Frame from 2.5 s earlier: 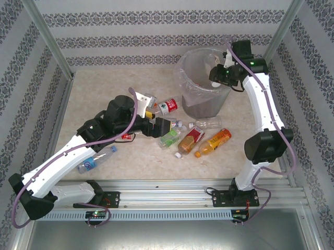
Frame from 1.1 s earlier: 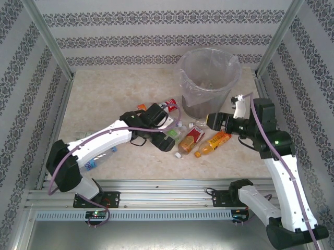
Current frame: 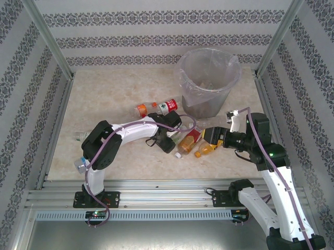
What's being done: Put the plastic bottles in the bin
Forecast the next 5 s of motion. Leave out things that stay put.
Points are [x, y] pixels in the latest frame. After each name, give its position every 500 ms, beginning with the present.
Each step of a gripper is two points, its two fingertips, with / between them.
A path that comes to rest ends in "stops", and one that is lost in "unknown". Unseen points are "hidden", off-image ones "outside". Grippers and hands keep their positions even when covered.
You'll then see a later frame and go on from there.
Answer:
green label bottle: [172, 137] [172, 134] [173, 130] [173, 129] [174, 127] [181, 121] [197, 100] [210, 69] [213, 72] [213, 80] [212, 85]
robot's left gripper: [159, 140]/[168, 149] [159, 139]/[167, 145] [165, 143]/[173, 145] [167, 141]/[174, 142] [167, 142]/[175, 143] [166, 135]/[180, 139] [170, 117]/[183, 122] [163, 104]/[177, 111] [157, 110]/[172, 116] [155, 115]/[171, 122] [152, 123]/[168, 131]
robot's right gripper: [202, 133]/[213, 135] [201, 136]/[211, 139] [190, 133]/[200, 137] [173, 125]/[186, 130] [170, 122]/[179, 127] [178, 120]/[186, 123] [196, 91]/[205, 94] [209, 61]/[220, 64] [209, 65]/[219, 68] [210, 76]/[222, 80] [212, 72]/[226, 77]

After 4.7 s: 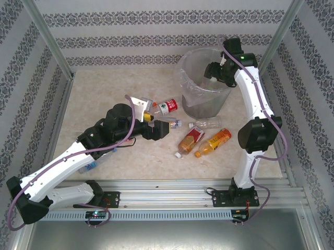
orange juice bottle: [214, 143] [214, 143] [214, 143] [214, 143] [214, 143] [214, 143] [214, 143] [215, 141] [220, 118] [228, 81] [220, 77]
robot's left gripper: [154, 117]/[170, 124] [151, 126]/[167, 135] [152, 130]/[167, 141] [162, 137]/[175, 147] [167, 137]/[181, 148] [176, 132]/[189, 143] [176, 132]/[190, 142] [175, 132]/[189, 142] [175, 128]/[189, 137] [172, 119]/[186, 128] [169, 118]/[184, 126]
robot's right gripper: [209, 76]/[222, 80] [215, 71]/[230, 76] [207, 100]/[224, 103] [216, 128]/[231, 137] [215, 141]/[226, 151] [212, 138]/[221, 147] [211, 137]/[219, 146] [213, 138]/[219, 144] [220, 121]/[226, 126] [226, 78]/[233, 82] [218, 53]/[226, 57]

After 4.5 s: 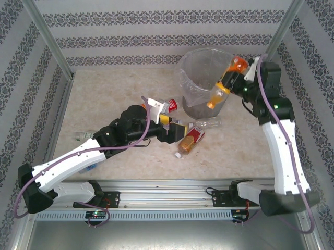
orange juice bottle: [228, 81] [220, 77] [213, 73] [205, 74] [196, 78] stops
robot's left gripper: [172, 119]/[186, 127] [169, 118]/[184, 126] [167, 122]/[182, 129] [165, 125]/[180, 133] [162, 131]/[177, 140] [165, 139]/[180, 148] [175, 138]/[191, 146] [177, 143]/[190, 150] [180, 146]/[190, 151] [184, 148]/[192, 152] [185, 149]/[193, 152]
robot's right gripper: [225, 77]/[233, 81] [218, 53]/[225, 57] [209, 65]/[218, 69] [206, 67]/[219, 73] [209, 70]/[223, 75] [208, 103]/[222, 107] [206, 127]/[222, 133] [206, 130]/[221, 136] [208, 133]/[222, 140] [202, 135]/[213, 143] [194, 130]/[204, 138]

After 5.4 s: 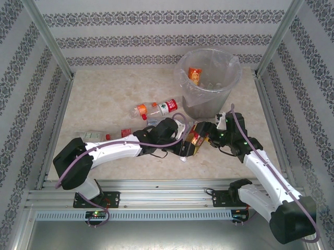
amber tea bottle with red label: [195, 140] [199, 128] [209, 97] [216, 67] [214, 70] [213, 76] [208, 82] stops
robot's left gripper: [187, 147]/[195, 150] [184, 139]/[198, 145] [169, 122]/[184, 130] [160, 120]/[175, 129] [158, 123]/[174, 132] [157, 125]/[173, 134] [156, 129]/[171, 139] [157, 130]/[172, 143] [158, 126]/[172, 138] [160, 124]/[174, 136] [162, 126]/[175, 137]
robot's right gripper: [194, 129]/[202, 136] [199, 120]/[205, 126] [213, 83]/[221, 88] [220, 53]/[229, 59] [215, 57]/[225, 62] [211, 68]/[221, 73] [214, 61]/[229, 68] [220, 86]/[235, 94] [217, 118]/[226, 130] [209, 120]/[214, 133] [211, 118]/[214, 131]

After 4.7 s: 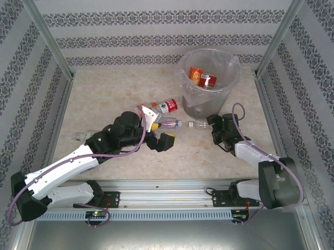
clear bottle with white cap: [206, 124] [206, 124] [211, 124] [221, 122] [224, 108] [228, 68] [220, 76] [219, 81] stops
robot's left gripper: [161, 125]/[175, 137] [161, 126]/[175, 138] [162, 127]/[175, 138] [162, 128]/[175, 139] [163, 125]/[176, 136] [164, 123]/[178, 134] [161, 124]/[175, 135] [156, 126]/[172, 136] [151, 124]/[167, 135] [134, 128]/[149, 138] [127, 129]/[141, 141]
robot's right gripper: [209, 119]/[212, 132] [212, 118]/[214, 131] [217, 119]/[218, 130] [227, 115]/[231, 124] [231, 99]/[240, 105] [230, 57]/[242, 61] [221, 65]/[232, 68] [216, 69]/[234, 73] [215, 73]/[234, 77] [195, 109]/[209, 111] [191, 121]/[204, 122]

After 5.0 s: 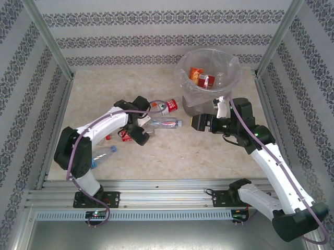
cola bottle with red cap: [131, 135] [130, 136] [130, 135] [131, 135] [132, 127] [135, 113] [156, 77] [176, 54] [188, 56] [200, 58] [209, 81]
robot's left gripper: [127, 129]/[141, 141] [124, 129]/[137, 141] [127, 130]/[136, 138] [127, 131]/[138, 140] [129, 130]/[137, 136] [131, 112]/[140, 116] [154, 76]/[163, 76] [177, 44]/[185, 40] [192, 42]/[199, 38] [198, 50]/[206, 47] [200, 62]/[215, 59]
robot's right gripper: [191, 121]/[204, 122] [192, 123]/[204, 124] [192, 124]/[205, 125] [193, 124]/[205, 125] [193, 125]/[206, 126] [196, 123]/[209, 125] [210, 115]/[225, 116] [219, 115]/[236, 117] stops

